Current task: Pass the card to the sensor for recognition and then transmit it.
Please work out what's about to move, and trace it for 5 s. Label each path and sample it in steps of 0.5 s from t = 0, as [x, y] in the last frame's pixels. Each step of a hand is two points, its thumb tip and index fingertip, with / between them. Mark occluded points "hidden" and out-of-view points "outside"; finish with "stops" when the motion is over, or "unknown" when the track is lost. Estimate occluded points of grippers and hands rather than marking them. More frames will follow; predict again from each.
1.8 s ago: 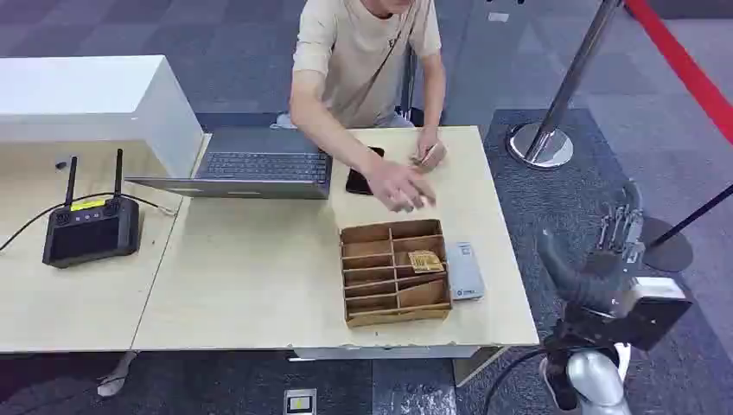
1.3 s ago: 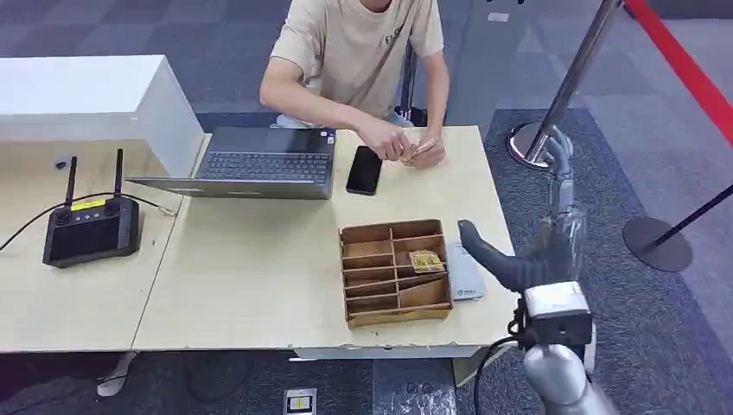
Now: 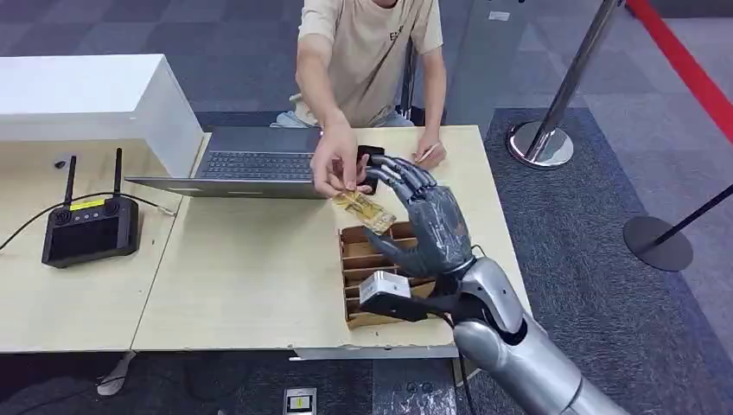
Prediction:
gold card: [365, 211] [371, 213] [384, 212] [431, 205] [449, 206] [453, 205] [465, 205] [474, 216] [479, 233] [485, 250] [488, 260]
robot hand: [369, 234]/[366, 171] [377, 216]/[370, 204] [393, 214]/[388, 199] [439, 212]/[443, 195] [455, 211]/[460, 195] [458, 209]/[466, 195] [470, 209]/[480, 196] [479, 220]/[489, 207] [482, 236]/[492, 223] [485, 253]/[495, 240] [488, 262]/[498, 249]
human hand on the left: [352, 183]/[341, 193] [379, 180]/[354, 211] [340, 69]/[349, 79] [301, 99]/[301, 113] [294, 109]/[288, 123] [294, 110]/[287, 124] stops

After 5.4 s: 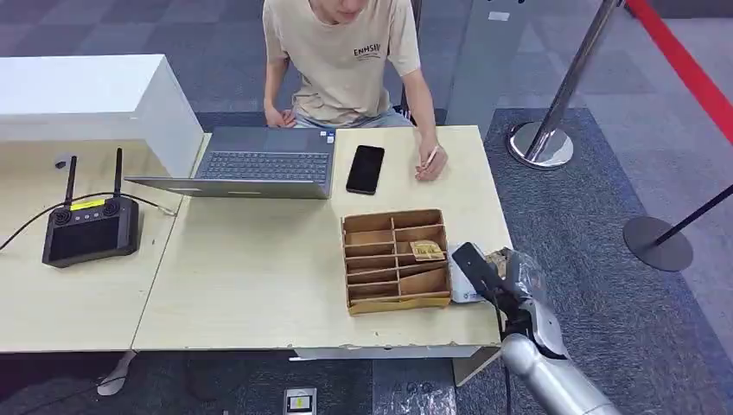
gold card: [490, 264] [483, 236] [469, 201] [446, 155] [427, 119] hidden hidden [402, 156] [408, 175] [409, 177] [411, 186]
stack of gold cards: [429, 157] [419, 164] [413, 169] [413, 171] [412, 173] [412, 173] [412, 173] [413, 175] [415, 177] [413, 177] [410, 181]
robot hand: [490, 265]/[502, 252] [488, 238]/[498, 226] [477, 204]/[484, 191] [451, 159]/[454, 145] [427, 127]/[426, 113] [410, 150]/[410, 136] [402, 160]/[422, 104] [408, 201]/[440, 121] [419, 259]/[455, 181] [414, 267]/[450, 192] [413, 271]/[440, 201]
human hand on the right: [423, 162]/[417, 171] [421, 165]/[420, 174] [419, 163]/[423, 173] [417, 156]/[425, 165] [415, 146]/[423, 158] [419, 123]/[400, 157] [411, 130]/[405, 148] [402, 147]/[408, 158] [395, 162]/[407, 177] [396, 161]/[409, 175] [405, 168]/[416, 181]

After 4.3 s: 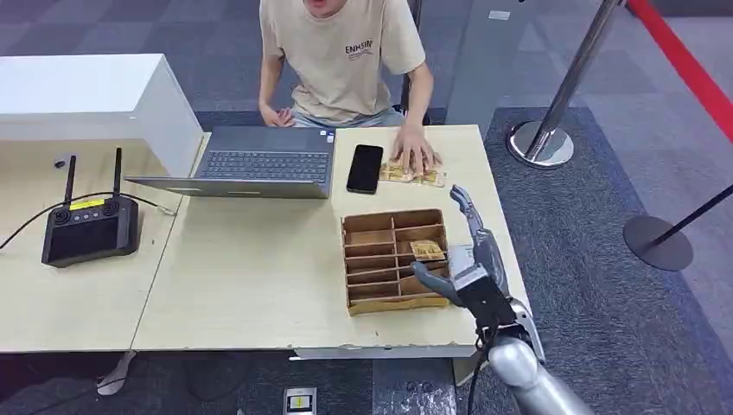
gold card: [408, 173] [410, 182] [412, 192] [412, 195] [406, 197] [407, 195] [411, 194] [409, 192] stops
stack of gold cards: [415, 175] [411, 180] [408, 184] stops
robot hand: [415, 266]/[454, 189] [414, 270]/[444, 197] [413, 273]/[435, 206] [415, 273]/[435, 208] [419, 273]/[440, 211] [425, 273]/[445, 213] [434, 261]/[442, 234] [438, 255]/[441, 244] [438, 255]/[442, 245] [436, 259]/[441, 244] [431, 267]/[441, 237]
human hand on the right: [393, 158]/[405, 172] [402, 165]/[413, 179] [411, 173]/[421, 186] [406, 173]/[418, 188] [393, 179]/[409, 193] [385, 174]/[401, 192] [391, 176]/[405, 191] [393, 177]/[407, 189] [389, 177]/[405, 190] [394, 181]/[408, 192] [389, 179]/[402, 190]

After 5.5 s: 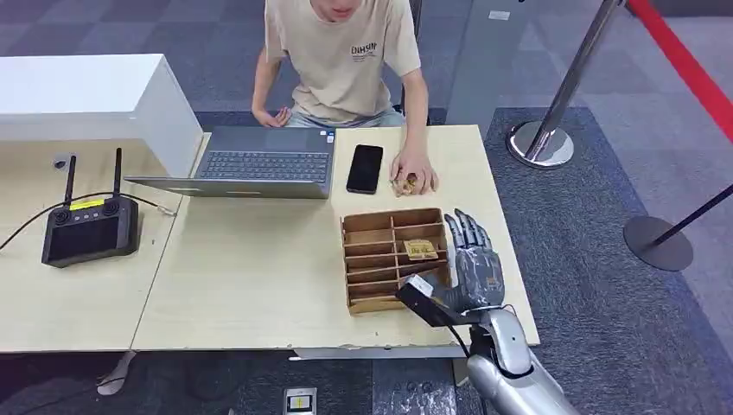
robot hand: [424, 279]/[447, 216] [423, 279]/[443, 216] [425, 276]/[444, 218] [428, 272]/[444, 221] [431, 269]/[444, 224] [432, 267]/[443, 229] [434, 265]/[442, 234] [436, 258]/[441, 245] [434, 264]/[436, 244] [436, 258]/[440, 245] [435, 256]/[440, 244]
human hand on the right: [393, 179]/[400, 191] [385, 171]/[392, 185] [379, 118]/[385, 124] [374, 65]/[379, 63] [369, 11]/[372, 2] [372, 13]/[377, 1] [374, 15]/[381, 0] [369, 15]/[373, 0] stops

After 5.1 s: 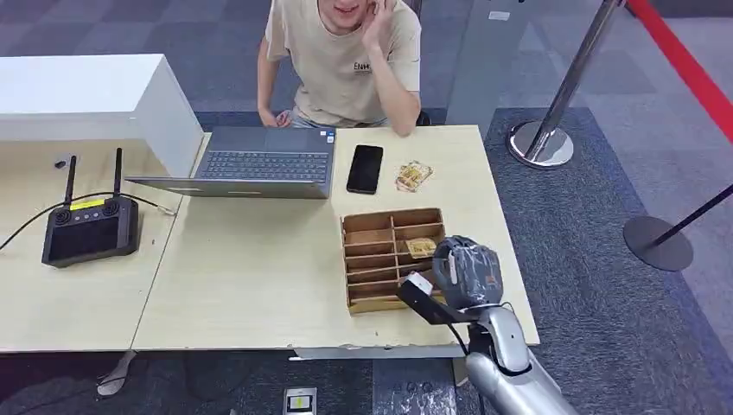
robot hand: [435, 256]/[440, 244] [433, 255]/[436, 242] [428, 266]/[437, 222] [434, 259]/[433, 239] [439, 250]/[436, 241] [444, 236]/[439, 228] [449, 221]/[442, 214] [437, 217]/[443, 188] [422, 216]/[445, 160] [410, 214]/[443, 143] [415, 207]/[425, 173]
human hand on the right: [366, 17]/[372, 1] [366, 17]/[373, 1] [368, 17]/[373, 1] [369, 17]/[374, 1] [369, 17]/[374, 1] [367, 17]/[365, 1] [365, 17]/[356, 1] [378, 59]/[374, 51] [396, 111]/[399, 114] [411, 159]/[421, 171] [416, 190]/[429, 204]

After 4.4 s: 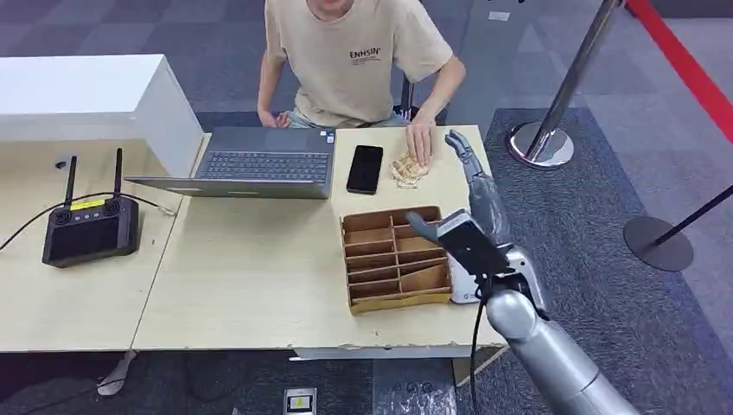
robot hand: [409, 216]/[447, 138] [414, 208]/[428, 167] [419, 201]/[410, 196] [411, 208]/[406, 190] [405, 214]/[403, 186] [406, 214]/[404, 200] [405, 217]/[403, 197] [408, 211]/[407, 206] [405, 216]/[403, 194] stops
human hand on the right: [410, 152]/[419, 164] [415, 184]/[427, 197] [419, 216]/[435, 230] [404, 175]/[412, 188] [375, 97]/[369, 106] [343, 4]/[325, 6] [349, 3]/[329, 2] [366, 7]/[338, 0] [372, 18]/[346, 11] [369, 15]/[341, 8] [365, 11]/[337, 5]

